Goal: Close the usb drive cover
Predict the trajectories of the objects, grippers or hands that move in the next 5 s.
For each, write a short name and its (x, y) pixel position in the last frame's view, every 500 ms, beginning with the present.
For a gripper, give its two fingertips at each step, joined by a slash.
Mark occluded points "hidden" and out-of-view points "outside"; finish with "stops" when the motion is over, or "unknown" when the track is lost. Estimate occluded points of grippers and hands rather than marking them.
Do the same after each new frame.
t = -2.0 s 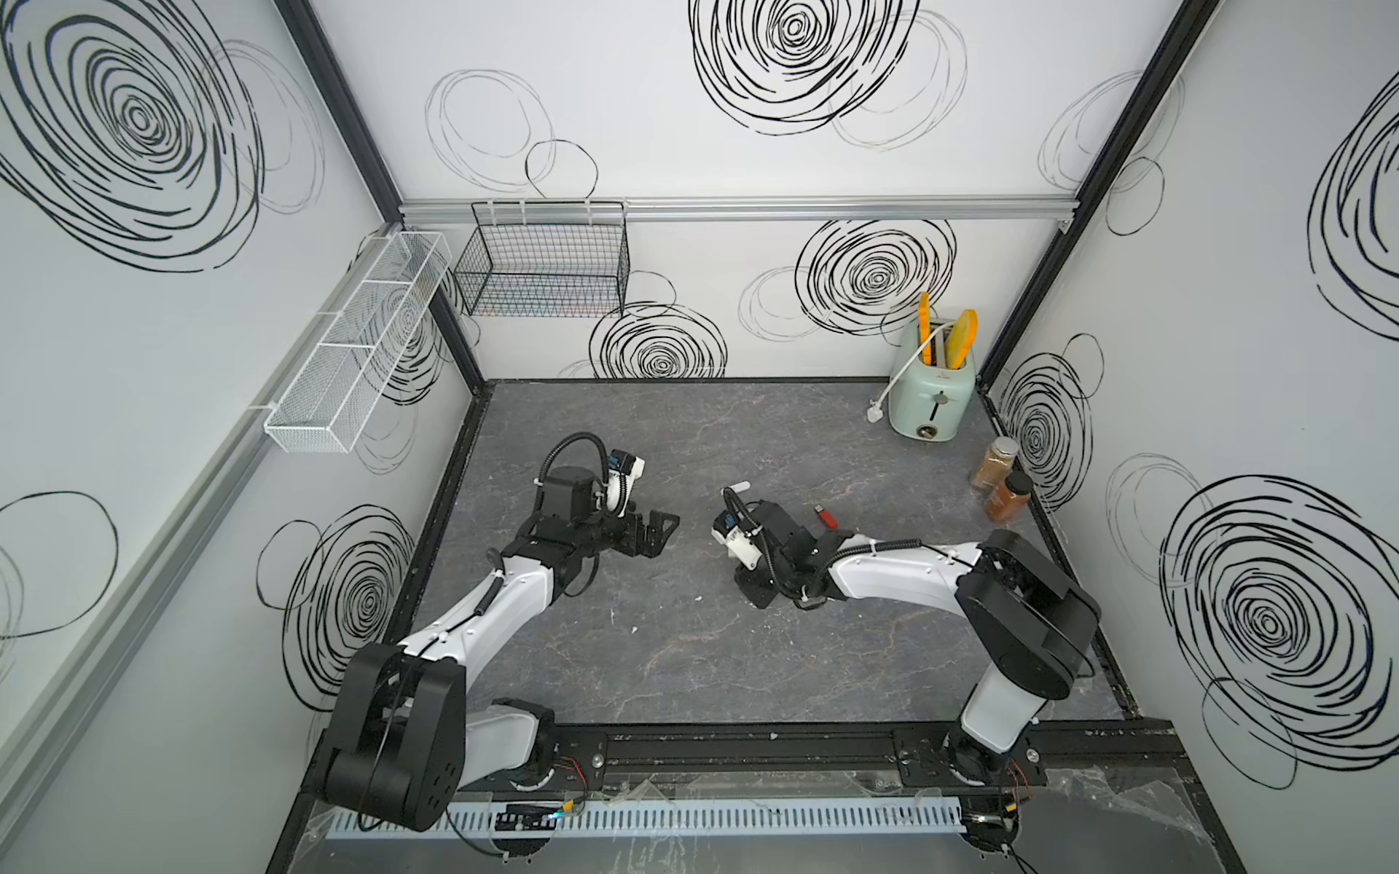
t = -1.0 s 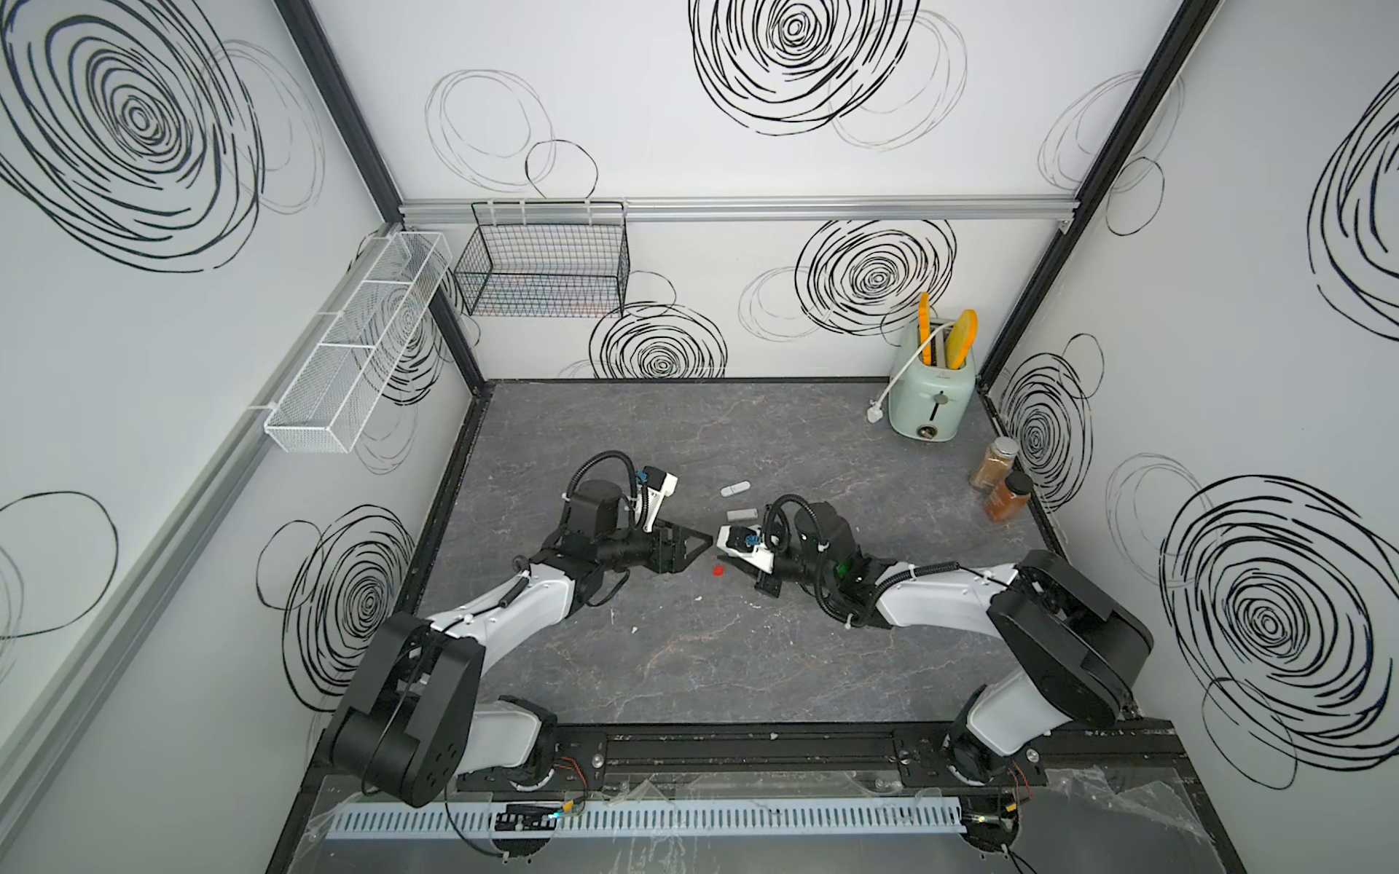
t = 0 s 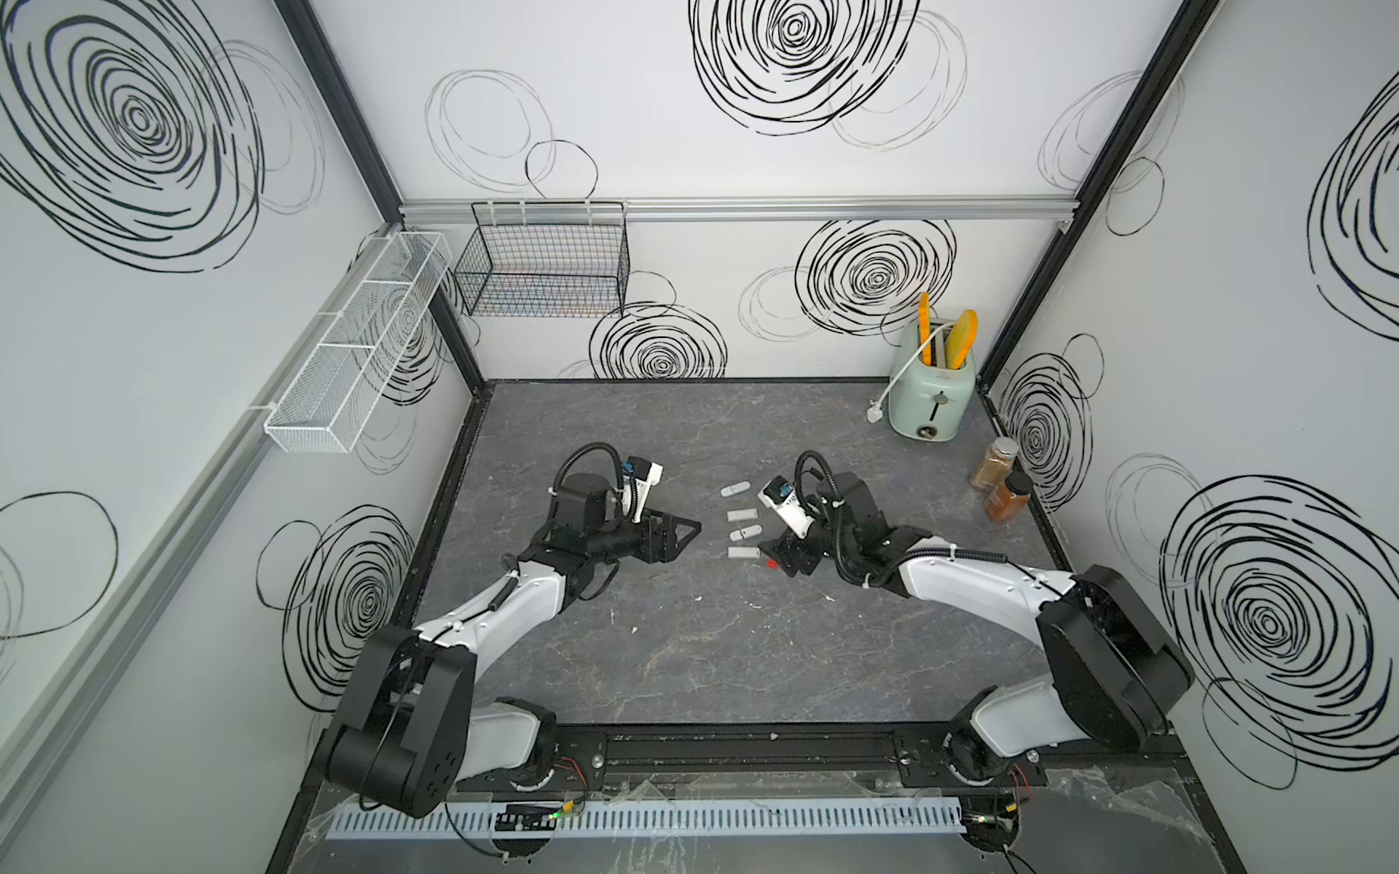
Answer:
small red usb cap: (774, 564) (774, 564) (774, 564) hidden hidden (767, 603) hidden (767, 603) stops
right gripper: (761, 551)/(769, 542) (759, 553)/(767, 546) (748, 554)/(756, 547) (748, 570)/(757, 563) (748, 592)/(758, 581) (755, 605)/(764, 591) (761, 618)/(766, 599) (770, 606)/(770, 591) stops

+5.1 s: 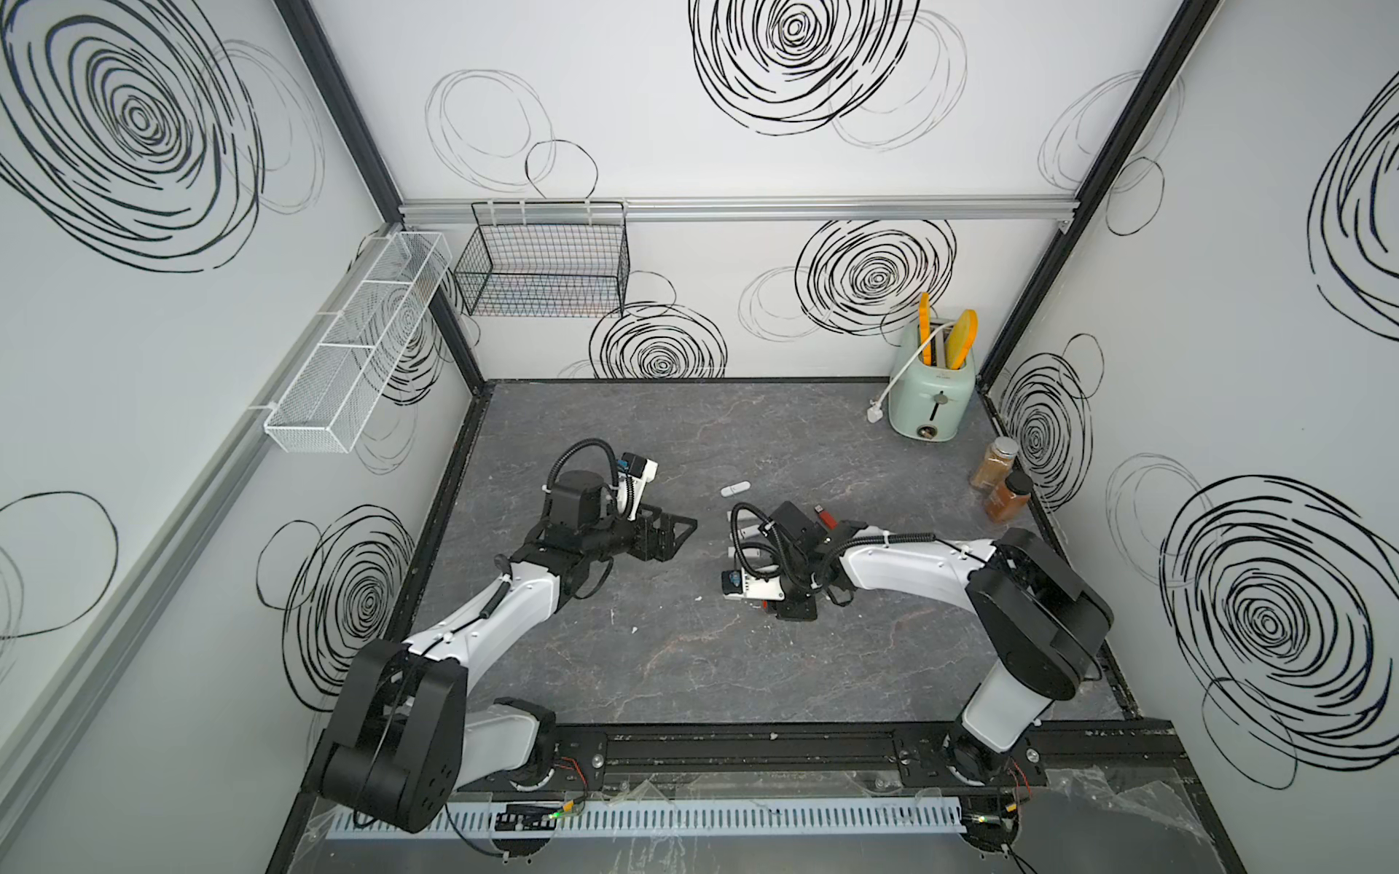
small red usb cap: (767, 603) (769, 601) (773, 584) (751, 543) (733, 546) stops
left gripper: (697, 520)/(684, 540) (698, 520)/(685, 539) (702, 520)/(689, 538) (718, 527)/(708, 542) (729, 538)/(718, 551) stops
right gripper: (774, 612)/(774, 601) (775, 610)/(775, 599) (776, 590)/(777, 580) (753, 549)/(758, 540) (735, 551)/(739, 542) (728, 551)/(732, 542) (726, 553)/(732, 544) (733, 556)/(742, 543) (774, 543)/(786, 530) (827, 515)/(834, 500) (821, 521)/(829, 509)

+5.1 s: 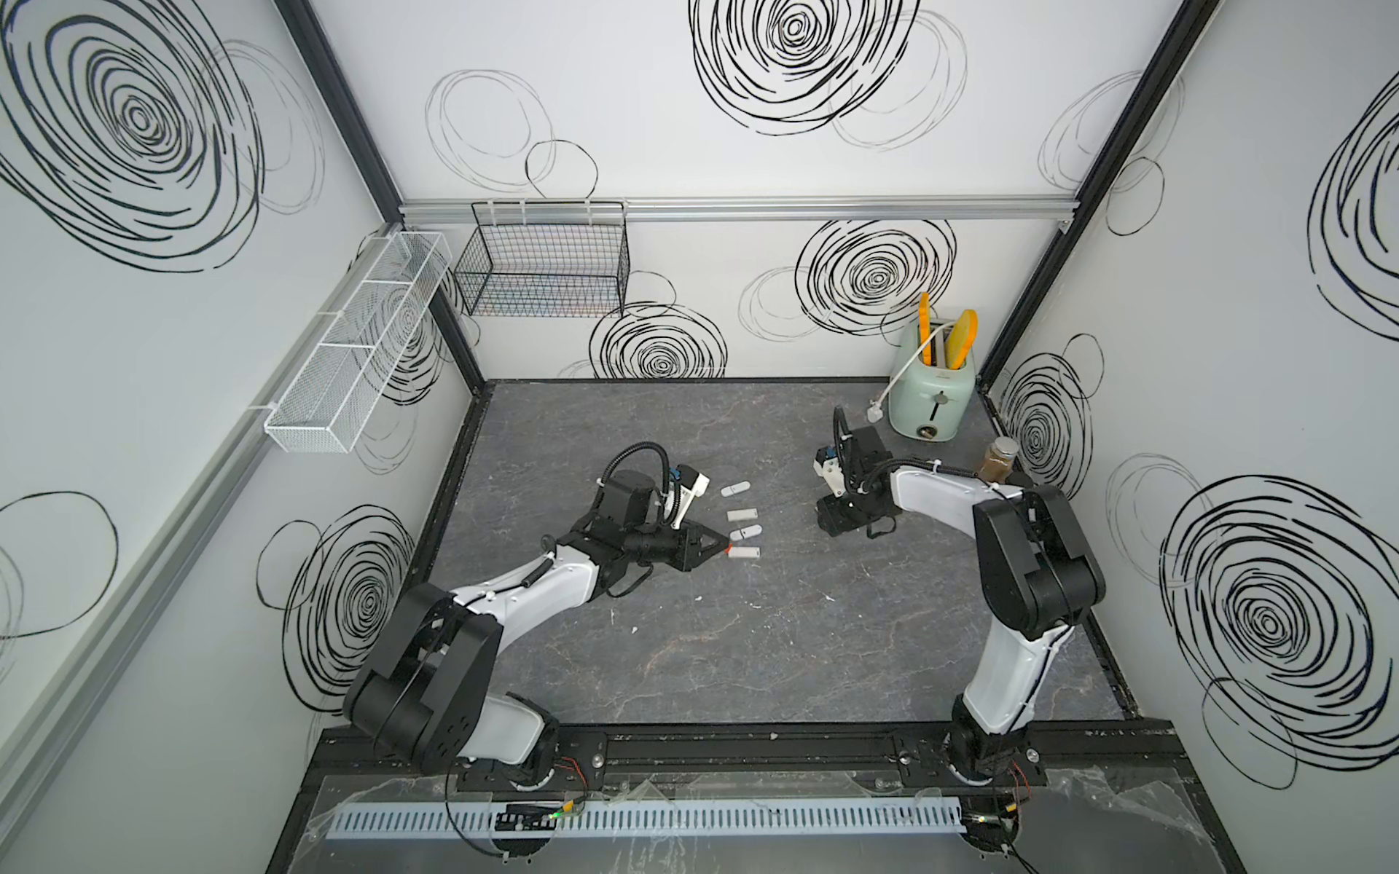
right gripper: (820, 522)/(828, 511) (812, 530)/(820, 521) (805, 537)/(812, 530) (787, 552)/(793, 545) (765, 577)/(768, 567) stops

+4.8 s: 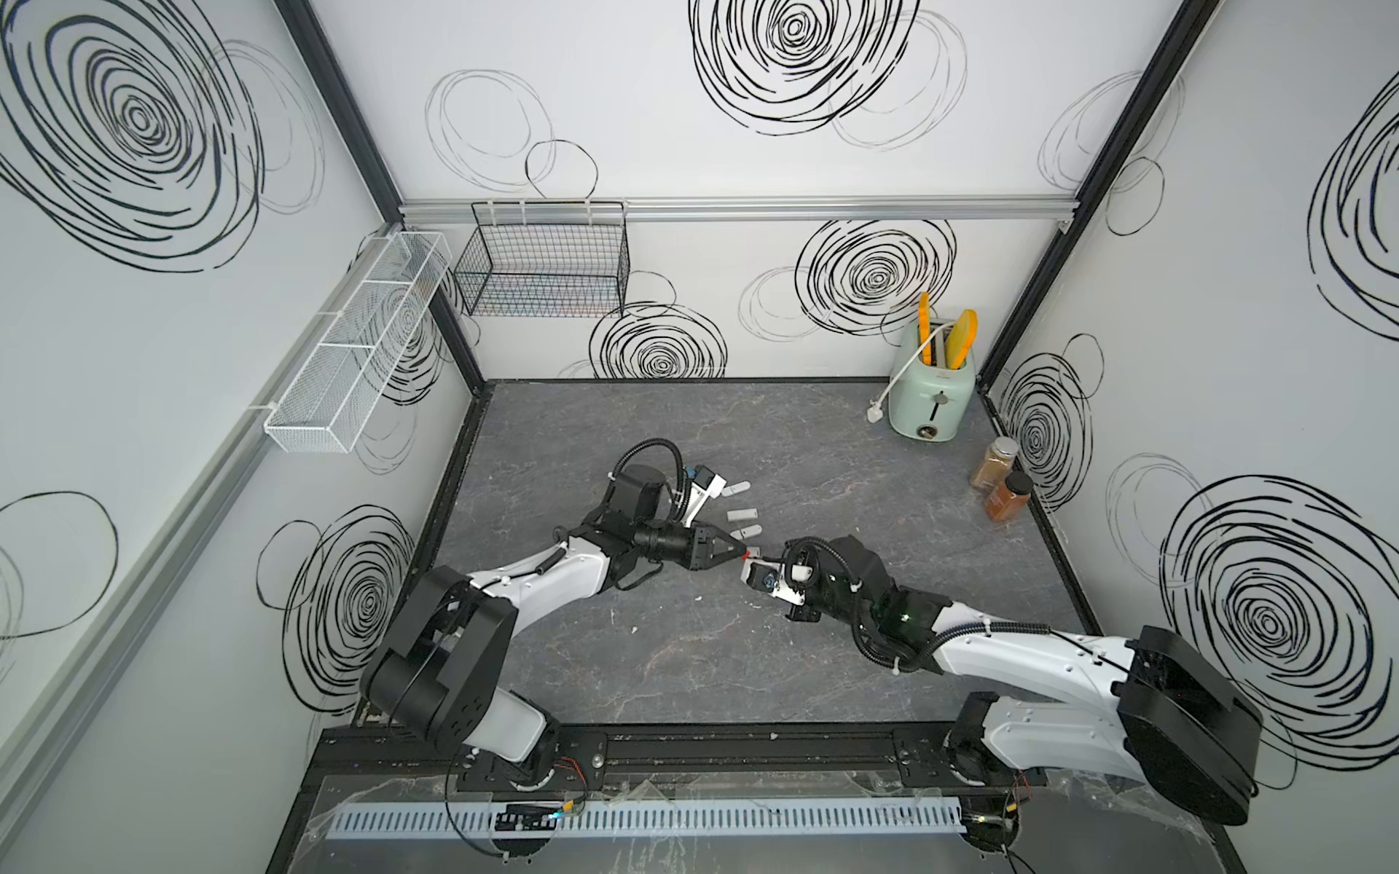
small red usb cap: (748, 555) (749, 560) (742, 556) (744, 555) (748, 557) (749, 556) (752, 555) (752, 555) (744, 550) (730, 541) (721, 535)
left gripper: (748, 548)/(743, 555) (749, 554)/(745, 560) (744, 548)/(740, 554) (745, 547)/(741, 553) (748, 548)/(743, 555) (749, 548)/(745, 555) (752, 546)/(748, 555) (752, 546)/(748, 555) (744, 541)/(739, 550) (730, 532)/(725, 541) (721, 527)/(717, 535)

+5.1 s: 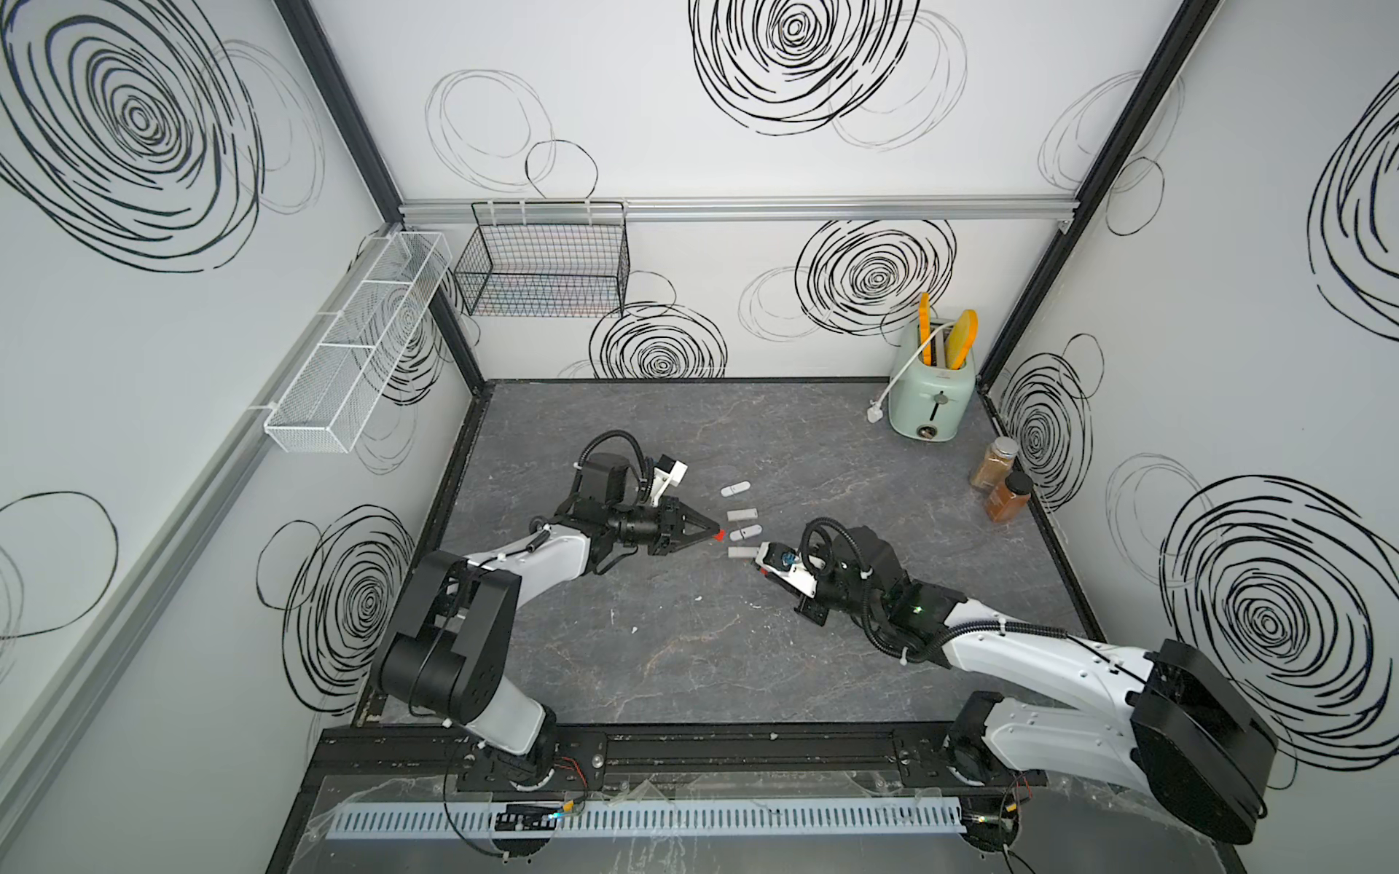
small red usb cap: (721, 535) (737, 555) (745, 601) (737, 610) (733, 603) (732, 603) hidden hidden (724, 598) stops
red usb drive: (767, 568) (772, 570) (800, 548) (844, 540) (844, 540) (844, 540) (844, 540) (844, 540) (840, 544) (826, 562) hidden
left gripper: (721, 527)/(717, 535) (739, 546)/(734, 553) (748, 592)/(741, 599) (741, 601)/(734, 607) (741, 589)/(726, 595) (741, 596)/(719, 613) (748, 601)/(721, 630) (737, 597)/(705, 625) (717, 603)/(683, 629) (703, 573)/(673, 603) (681, 535)/(657, 569)
right gripper: (767, 575)/(774, 566) (772, 577)/(778, 568) (800, 555)/(807, 546) (842, 546)/(850, 540) (842, 546)/(850, 540) (842, 546)/(850, 540) (842, 546)/(850, 540) (842, 546)/(850, 540) (838, 551)/(847, 544) (820, 571)/(829, 564) (800, 586)/(809, 574)

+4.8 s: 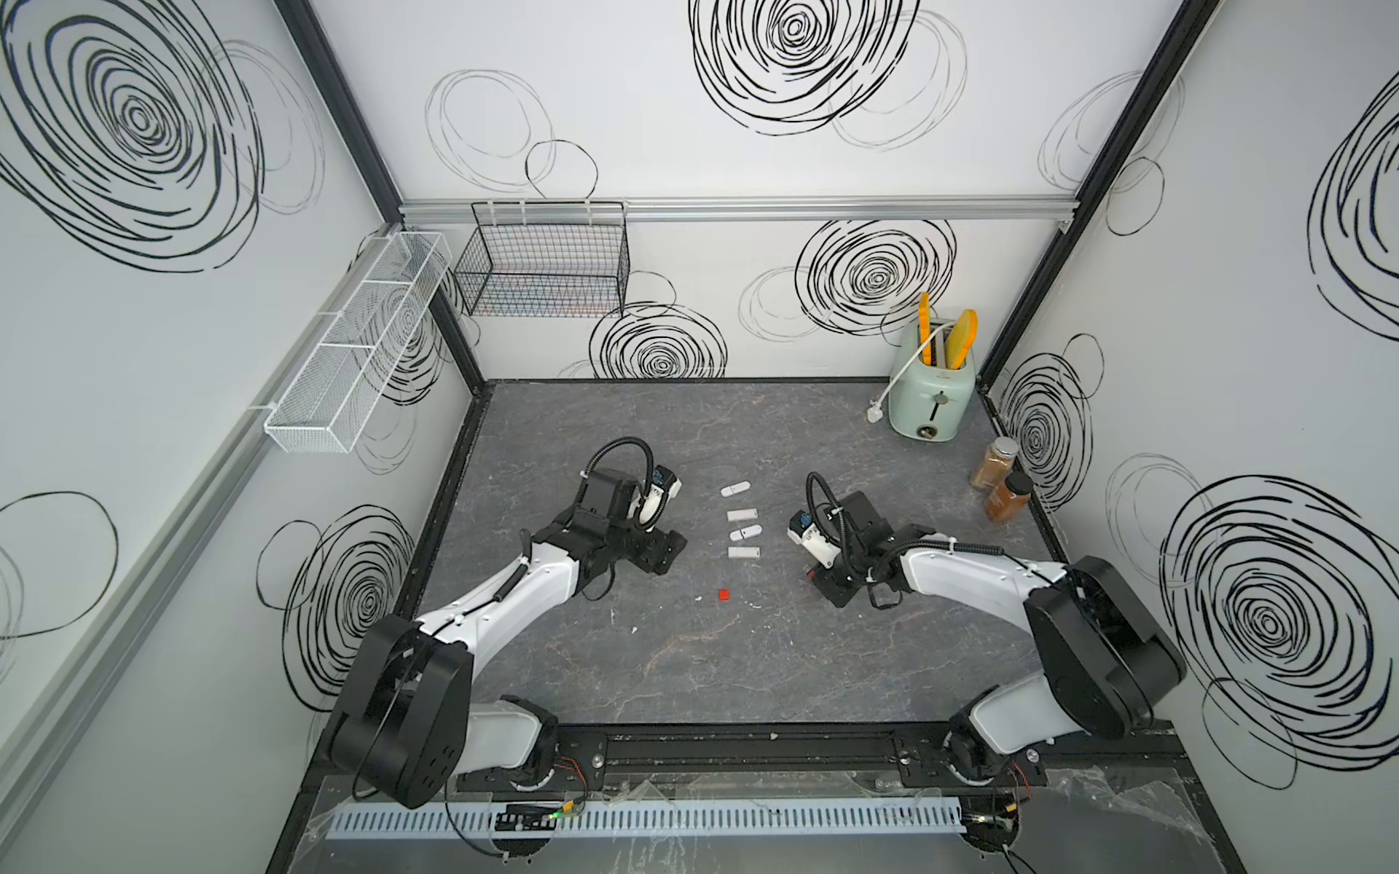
small red usb cap: (724, 594) (724, 594) (724, 594) (724, 594) (724, 594) (724, 594) (732, 591) (728, 562) (712, 548) stops
left gripper: (686, 542)/(660, 575) (673, 524)/(651, 559) (672, 522)/(651, 557) (670, 520)/(650, 555) (669, 518)/(649, 553) (669, 518)/(649, 553) (670, 518)/(651, 551) (689, 521)/(669, 545) (709, 534)/(692, 553) (713, 539)/(701, 553) (717, 545)/(710, 553)
right gripper: (809, 581)/(818, 572) (787, 592)/(796, 577) (764, 596)/(771, 580) (742, 600)/(746, 583) (724, 603)/(726, 586) (726, 602)/(727, 588) (735, 598)/(735, 587) (730, 567)/(734, 558) (714, 552)/(720, 544) stops

